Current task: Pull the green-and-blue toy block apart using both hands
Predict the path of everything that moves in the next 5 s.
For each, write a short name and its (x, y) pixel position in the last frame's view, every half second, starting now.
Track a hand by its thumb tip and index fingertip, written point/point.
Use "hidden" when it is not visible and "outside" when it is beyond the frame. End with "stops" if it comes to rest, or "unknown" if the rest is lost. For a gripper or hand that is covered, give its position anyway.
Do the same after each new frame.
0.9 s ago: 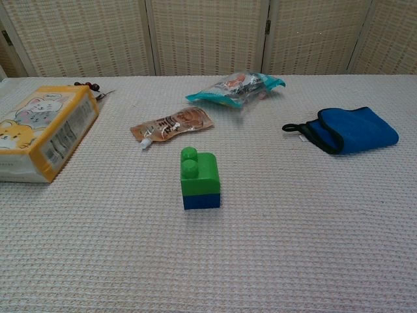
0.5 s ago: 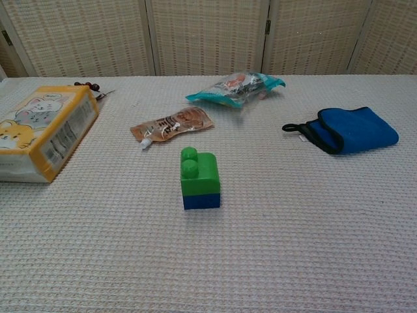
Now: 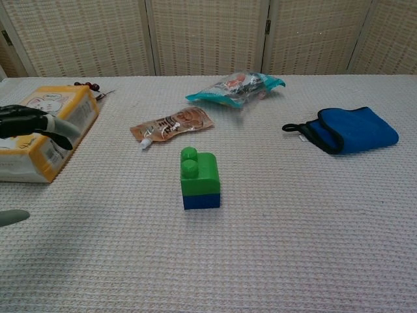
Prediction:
green toy block: (199, 173) (199, 173) (199, 173) (206, 169) (207, 170) (206, 170) (204, 172) (198, 164) (190, 147) (183, 127) (179, 109)
blue toy block: (201, 192) (201, 192) (201, 192) (207, 188) (207, 189) (207, 189) (206, 191) (200, 183) (195, 167) (192, 149) (190, 131)
left robot hand: (29, 214)/(80, 134) (138, 199)/(175, 124) (179, 179)/(201, 111) (190, 177)/(209, 124) (186, 191)/(208, 126) (195, 193)/(214, 131) (197, 193)/(212, 143) (192, 183)/(201, 144) (184, 166)/(190, 127) (178, 146)/(181, 106) (173, 127)/(176, 86)
right robot hand: outside outside outside outside outside outside outside outside outside (378, 131)/(338, 91) (291, 141)/(251, 105)

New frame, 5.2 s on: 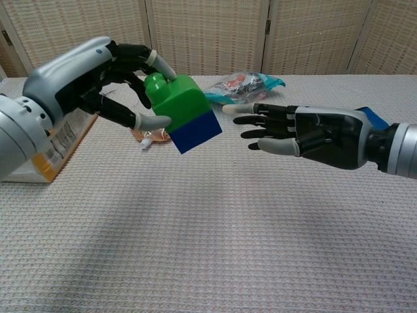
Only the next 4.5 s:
green toy block: (178, 102) (174, 107) (181, 112) (175, 108) (171, 106) (166, 88) (146, 98) (120, 153) (132, 179) (138, 187)
blue toy block: (190, 125) (186, 128) (192, 134) (181, 135) (180, 132) (191, 131) (224, 133) (310, 150) (327, 165) (328, 170)
left robot hand: (171, 121)/(175, 78) (167, 125)/(172, 83) (175, 131)/(179, 88) (179, 124)/(182, 85) (174, 119)/(175, 83) (171, 99)/(170, 65) (150, 110)/(150, 74) (123, 167)/(124, 135) (130, 192)/(135, 155) (130, 198)/(141, 155)
right robot hand: (258, 143)/(222, 109) (224, 140)/(197, 106) (200, 142)/(184, 110) (182, 141)/(176, 112) (183, 136)/(176, 108) (195, 143)/(189, 113) (229, 149)/(217, 117) (319, 166)/(288, 138) (336, 180)/(305, 152) (338, 185)/(306, 156)

